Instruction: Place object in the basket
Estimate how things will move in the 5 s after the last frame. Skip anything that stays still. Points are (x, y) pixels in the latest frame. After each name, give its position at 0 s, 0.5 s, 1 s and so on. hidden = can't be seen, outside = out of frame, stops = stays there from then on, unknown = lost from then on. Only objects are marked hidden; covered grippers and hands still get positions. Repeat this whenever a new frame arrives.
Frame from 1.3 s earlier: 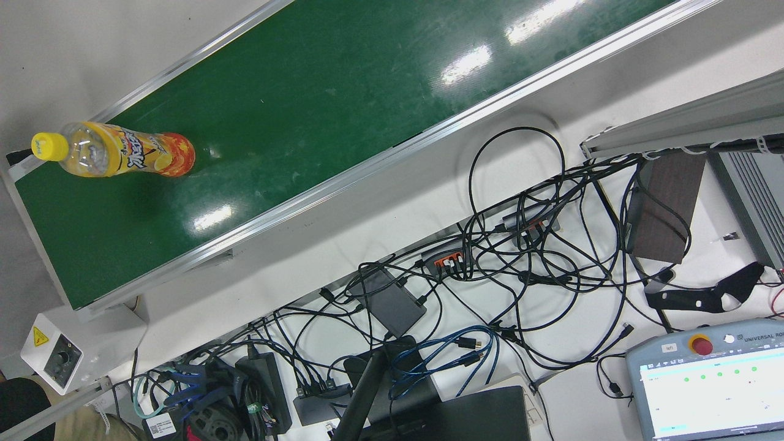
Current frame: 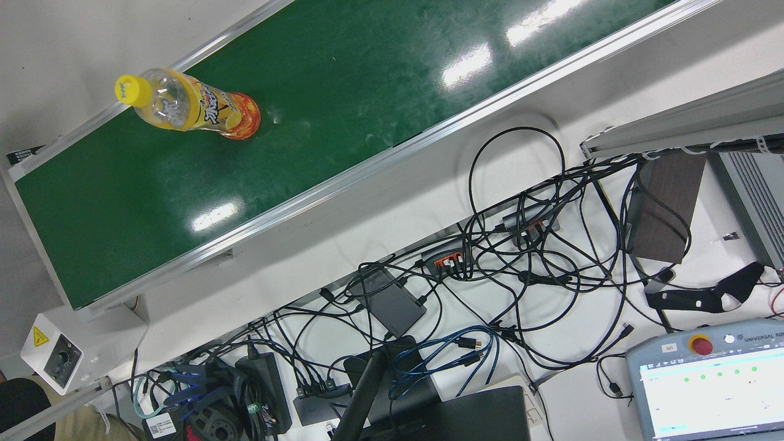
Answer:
iced tea bottle with yellow cap: (189, 104) (218, 85) (246, 69) (275, 53) (306, 35) (336, 18) (372, 9) (411, 5) (450, 1) hidden hidden

